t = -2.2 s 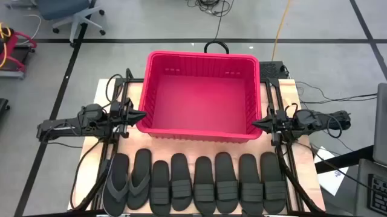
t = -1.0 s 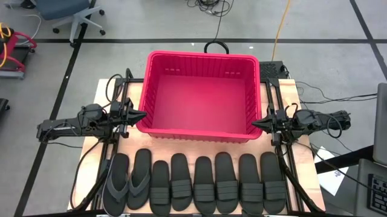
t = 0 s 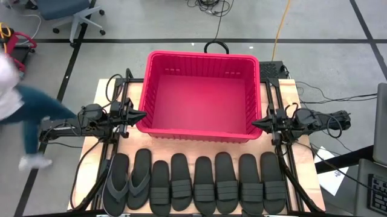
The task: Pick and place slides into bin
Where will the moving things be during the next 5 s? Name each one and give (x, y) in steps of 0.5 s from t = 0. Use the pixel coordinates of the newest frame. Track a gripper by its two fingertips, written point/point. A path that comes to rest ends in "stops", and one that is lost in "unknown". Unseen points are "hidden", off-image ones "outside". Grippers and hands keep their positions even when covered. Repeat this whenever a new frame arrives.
robot's left gripper: (146, 113)/(146, 114) (146, 113)/(146, 114) (140, 107)/(140, 108) (138, 106)/(138, 107) (139, 109)/(138, 110) (141, 110)/(140, 111) stops
robot's right gripper: (252, 124)/(252, 124) (251, 123)/(251, 123) (261, 119)/(261, 119) (281, 153)/(280, 152) (284, 174)/(279, 169) (280, 187)/(276, 182) (273, 189)/(270, 184) (277, 190)/(275, 186) (277, 190)/(277, 190) (279, 190)/(279, 190) (282, 192)/(282, 192)

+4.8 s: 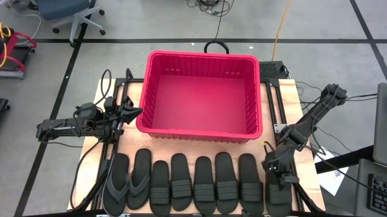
black slide sandal: (278, 186) (270, 165) (251, 110) (240, 95) (237, 97) (237, 103) (236, 105) stops
robot's right gripper: (282, 193)/(282, 192) (275, 177)/(275, 176) (253, 121)/(253, 121) (239, 94)/(239, 94) (241, 107)/(241, 106) (236, 106)/(236, 106) (235, 106)/(235, 105) (237, 107)/(237, 103) (235, 84)/(235, 83) (246, 74)/(246, 74) (244, 69)/(244, 69)

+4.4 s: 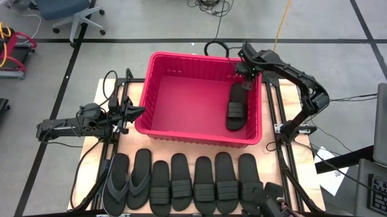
pink plastic bin: (200, 99) (203, 100) (206, 100) stops
robot's right gripper: (246, 77)/(246, 77) (245, 70)/(245, 70) (244, 70)/(244, 69) (241, 87)/(241, 87) (252, 139)/(252, 139) (266, 175)/(266, 175) (285, 193)/(285, 193) (279, 216)/(279, 216) (261, 208)/(259, 200) (257, 191)/(256, 183) (256, 192)/(254, 185)

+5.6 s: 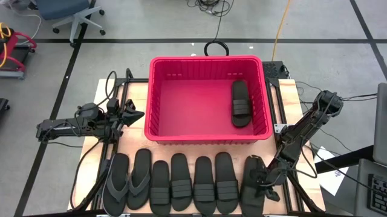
black slide sandal: (253, 187) (255, 193) (258, 115) (251, 85) (234, 85) (222, 96) (219, 102) stops
robot's left gripper: (144, 114)/(143, 115) (144, 114)/(143, 115) (144, 111)/(144, 111) (144, 106)/(144, 107) (145, 108)/(144, 108) (144, 105)/(144, 106) (144, 104)/(144, 104) (144, 103)/(144, 104) (144, 103)/(144, 104) (144, 104)/(144, 104) (134, 99)/(134, 100)
robot's right gripper: (256, 200)/(255, 199) (260, 210)/(260, 210) (255, 135)/(254, 135) (251, 94)/(251, 94) (228, 97)/(228, 97) (221, 107)/(221, 107) (219, 109)/(219, 109) (225, 111)/(225, 111) (225, 110)/(224, 107) (220, 105)/(218, 100) (205, 92)/(205, 91)

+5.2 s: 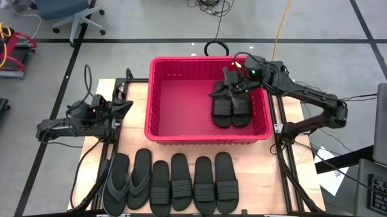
robot's left gripper: (132, 103)/(132, 104) (135, 111)/(135, 111) (150, 127)/(150, 127) (175, 150)/(175, 150) (175, 168)/(174, 168) (166, 185)/(165, 186) (171, 178)/(170, 179) (173, 173)/(173, 174) (174, 172)/(174, 172) stops
robot's right gripper: (210, 96)/(210, 96) (213, 126)/(213, 126) (219, 142)/(219, 142) (233, 163)/(233, 163) (234, 181)/(234, 181) (229, 195)/(229, 195) (231, 189)/(229, 186) (236, 188)/(230, 179) (234, 191)/(229, 183) (231, 190)/(228, 182) (232, 196)/(230, 191)

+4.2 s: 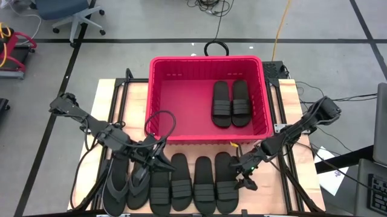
black slide sandal: (226, 183) (229, 186) (232, 190) (236, 187) (236, 136) (226, 102) (210, 94) (201, 96) (200, 101) stops
robot's left gripper: (175, 169)/(175, 170) (175, 169)/(175, 170) (175, 169)/(175, 170) (175, 169)/(175, 170) (177, 165)/(176, 166) (176, 149)/(176, 150) (162, 115)/(162, 117) (154, 105)/(154, 106) (151, 100)/(152, 100) stops
robot's right gripper: (234, 191)/(230, 183) (234, 194)/(231, 187) (232, 195)/(231, 194) (246, 204)/(246, 204) (238, 146)/(238, 145) (234, 115)/(234, 115) (207, 97)/(207, 97) (201, 103)/(201, 103) (201, 107)/(201, 106) stops

